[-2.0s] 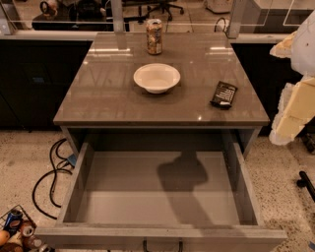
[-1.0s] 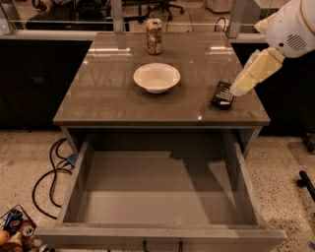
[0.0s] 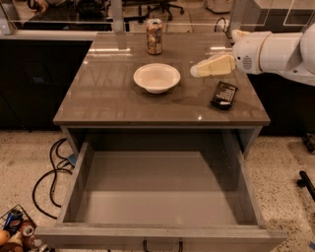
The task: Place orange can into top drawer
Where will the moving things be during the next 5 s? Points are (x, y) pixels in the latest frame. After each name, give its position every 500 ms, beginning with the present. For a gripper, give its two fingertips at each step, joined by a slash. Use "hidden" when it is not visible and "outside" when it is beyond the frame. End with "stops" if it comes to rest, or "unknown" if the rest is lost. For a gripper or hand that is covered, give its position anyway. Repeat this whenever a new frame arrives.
robot gripper: (193, 72)/(234, 33) (191, 66)/(234, 30) (184, 60)/(225, 28) (173, 52)/(211, 25) (163, 42)/(200, 21) (154, 36)/(190, 20) (145, 35)/(179, 23) (145, 41)/(178, 27) (145, 45)/(178, 28) (146, 47)/(179, 28) (144, 42)/(173, 23)

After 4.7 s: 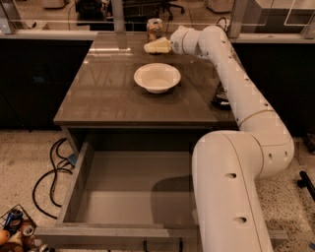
orange can: (155, 37) (155, 37) (154, 37) (153, 36) (153, 34) (158, 29) (171, 20) (182, 15) (193, 20) (200, 25) (198, 28)
robot gripper: (146, 48)/(179, 28) (144, 38)/(166, 23) (145, 34)/(157, 24) (145, 33)/(154, 25) (146, 32)/(154, 23) (151, 27)/(159, 17) (163, 17)/(173, 6) (173, 11)/(184, 1) (183, 15)/(195, 2) (189, 21)/(201, 5) (188, 23)/(199, 8)

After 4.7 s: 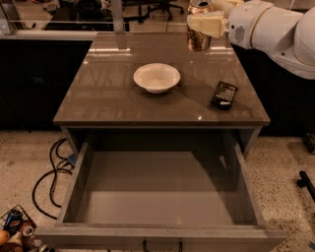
orange can: (199, 25) (197, 29) (195, 34) (208, 71) (227, 118) (209, 129) (190, 140) (165, 156) (147, 165) (136, 171) (130, 173)
robot gripper: (189, 21)/(201, 5) (188, 25)/(199, 9) (187, 29)/(196, 13) (200, 71)/(209, 52) (220, 123)/(228, 100) (202, 134)/(209, 112) (184, 145)/(191, 124) (159, 161)/(165, 140) (141, 170)/(147, 149) (130, 176)/(135, 155) (124, 179)/(130, 158)

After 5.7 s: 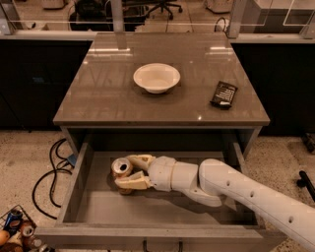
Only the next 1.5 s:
robot gripper: (117, 182)/(123, 161) (116, 182)/(122, 161) (116, 180)/(125, 157) (116, 178)/(128, 152)

